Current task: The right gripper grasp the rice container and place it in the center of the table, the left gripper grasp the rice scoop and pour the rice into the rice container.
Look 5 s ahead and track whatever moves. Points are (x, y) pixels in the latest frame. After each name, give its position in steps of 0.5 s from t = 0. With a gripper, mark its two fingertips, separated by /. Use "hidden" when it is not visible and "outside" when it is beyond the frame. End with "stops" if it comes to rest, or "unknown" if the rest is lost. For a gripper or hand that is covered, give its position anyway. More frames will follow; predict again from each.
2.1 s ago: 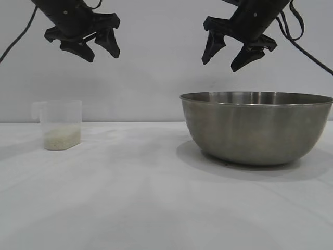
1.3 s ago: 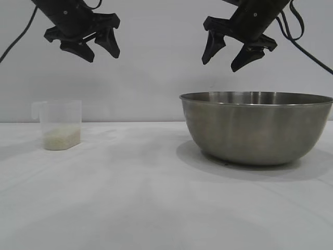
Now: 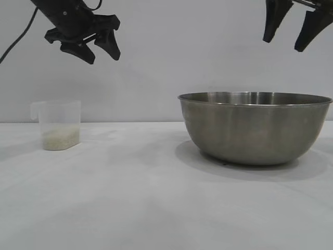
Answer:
stainless steel bowl: (256, 128) (256, 128) (256, 128) (256, 128) (256, 128) (232, 126) (211, 124) stops
right gripper: (267, 42)/(299, 51) (288, 67)/(325, 75) (300, 91)/(332, 97) (291, 112)/(327, 119) (311, 119)/(317, 120) (285, 113)/(292, 115) (266, 110)/(272, 112) (241, 105)/(274, 114) (271, 61)/(299, 71) (323, 39)/(332, 47) outside

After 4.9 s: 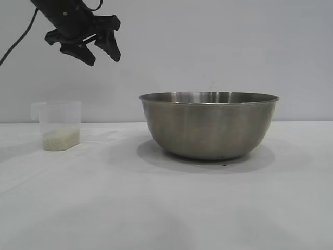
left gripper: (92, 65)/(118, 61) (92, 65)/(118, 61) (92, 66)/(118, 61) (92, 61)/(118, 57) (93, 56)/(118, 52) outside outside outside outside outside (54, 19)/(77, 18)

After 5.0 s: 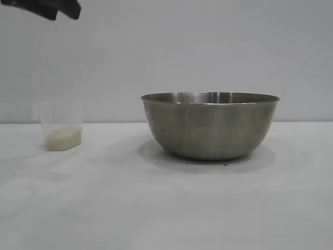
clear plastic rice scoop: (60, 125) (60, 125) (60, 125) (60, 125) (60, 125) (60, 125) (60, 125) (60, 125) (74, 107) (94, 80) (123, 66)
left gripper: (54, 19)/(77, 18) (28, 59)/(40, 48) (11, 107)/(16, 88) (5, 124)/(8, 114) (17, 109)/(18, 103) (30, 105)/(32, 99) (38, 108)/(39, 103) (45, 110)/(46, 106) (59, 96)/(65, 90) (76, 71)/(90, 64) (113, 56)/(127, 48)

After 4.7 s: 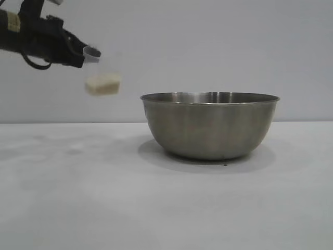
clear plastic rice scoop: (102, 70) (135, 64) (167, 57) (180, 51) (168, 45) (149, 50) (120, 69) (92, 87) (69, 106) (56, 123) (55, 133)
left gripper: (82, 63)/(99, 54) (130, 52)/(143, 45) (177, 41)/(187, 35) (195, 35)/(202, 29) (174, 33)/(180, 27) (147, 40)/(154, 33) (111, 60)/(121, 49) (75, 80)/(88, 65) (49, 98)/(64, 83) (37, 113)/(54, 102) (34, 123)/(52, 112)

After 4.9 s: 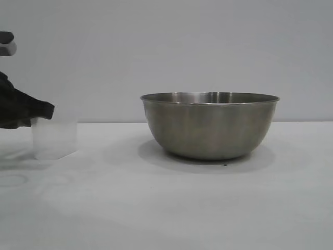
clear plastic rice scoop: (54, 133) (57, 132) (61, 132) stops

